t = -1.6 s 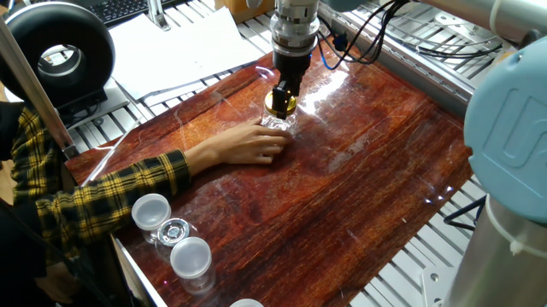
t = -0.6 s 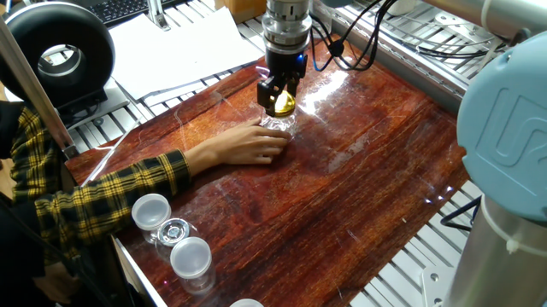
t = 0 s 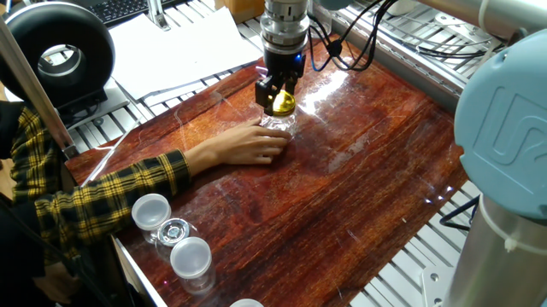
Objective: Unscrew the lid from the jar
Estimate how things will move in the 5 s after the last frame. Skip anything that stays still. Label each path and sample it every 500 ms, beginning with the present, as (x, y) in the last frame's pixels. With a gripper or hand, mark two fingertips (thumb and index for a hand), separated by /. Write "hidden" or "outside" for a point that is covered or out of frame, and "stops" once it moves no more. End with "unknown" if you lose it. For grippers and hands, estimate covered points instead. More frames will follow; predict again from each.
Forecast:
gripper: (268, 113)/(286, 98) (269, 112)/(286, 98) (269, 113)/(281, 97) (274, 111)/(278, 93) (275, 113)/(274, 94) (276, 111)/(270, 92) (276, 110)/(266, 87) (279, 109)/(267, 84) (280, 111)/(272, 85) (280, 112)/(284, 87) (272, 113)/(285, 93)

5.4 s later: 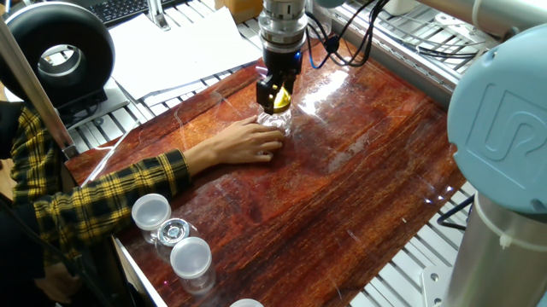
gold metal lid: (274, 100) (275, 99) (275, 99) (272, 97) (271, 95) (270, 94) (266, 94) (264, 93) (265, 93) stops
clear glass jar: (274, 119) (274, 119) (274, 119) (272, 115) (270, 114) stops
human hand: (257, 117)/(284, 130) (257, 117)/(284, 129) (257, 117)/(285, 129) (255, 110)/(286, 125) (253, 106)/(284, 123) (251, 103)/(280, 122) stops
gripper: (269, 112)/(287, 94) (269, 111)/(287, 96) (270, 110)/(285, 96) (270, 109)/(280, 92) (274, 107)/(277, 88) (276, 106)/(273, 87) (272, 104)/(263, 85) (279, 105)/(263, 81) (281, 107)/(263, 81) (279, 109)/(261, 82) (283, 108)/(268, 83)

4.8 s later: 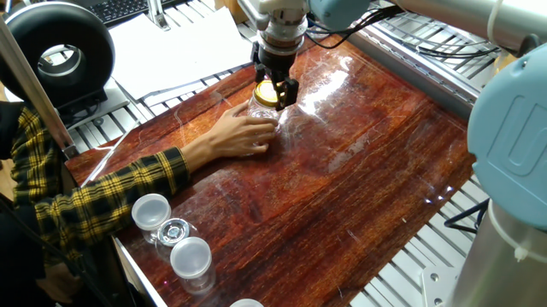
gripper: (279, 109)/(261, 82) (286, 109)/(275, 83) (279, 114)/(284, 90) (269, 115)/(284, 96) (264, 112)/(282, 93) (260, 109)/(279, 91) (259, 108)/(277, 90) (257, 107)/(277, 88) (259, 107)/(278, 87) stops

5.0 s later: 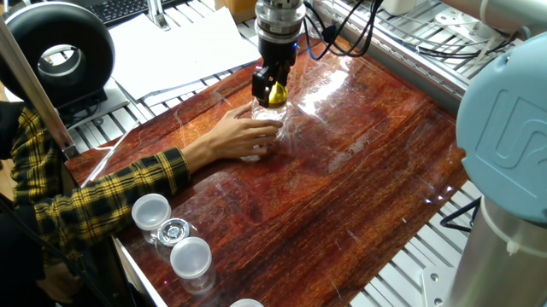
gold metal lid: (272, 94) (272, 94) (272, 93) (272, 91) (276, 90) (288, 89) (303, 90) (319, 99) (322, 107) (321, 114) (322, 119)
clear glass jar: (269, 114) (269, 114) (269, 114) (269, 113) (269, 113) (269, 113) (267, 112) (261, 107) (269, 110) (256, 101) (248, 100)
human hand: (252, 105)/(282, 124) (252, 105)/(282, 124) (252, 105)/(282, 123) (252, 106)/(283, 124) (253, 109)/(283, 126) (252, 109)/(282, 127) (249, 105)/(278, 127) (244, 109)/(276, 111) (252, 101)/(280, 123) (241, 108)/(272, 97) (232, 105)/(260, 88)
gripper: (263, 104)/(280, 87) (263, 104)/(279, 87) (265, 103)/(278, 88) (269, 101)/(276, 87) (275, 102)/(276, 86) (286, 100)/(288, 87) (300, 98)/(306, 87) (314, 104)/(321, 95) (318, 114)/(325, 106) (316, 121)/(324, 112) (315, 130)/(330, 109)

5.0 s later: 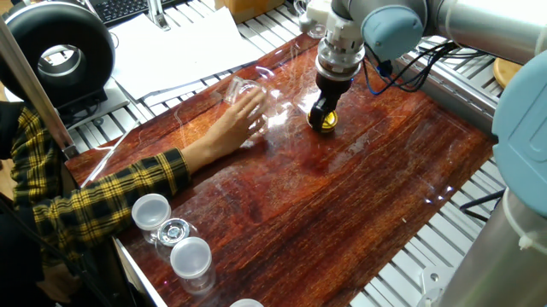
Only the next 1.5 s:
clear glass jar: (248, 100) (270, 112) stops
human hand: (232, 105)/(260, 88) (253, 108)/(282, 127) stops
gripper: (315, 130)/(330, 109) (321, 130)/(334, 108) (318, 122)/(332, 104) (304, 115)/(319, 98)

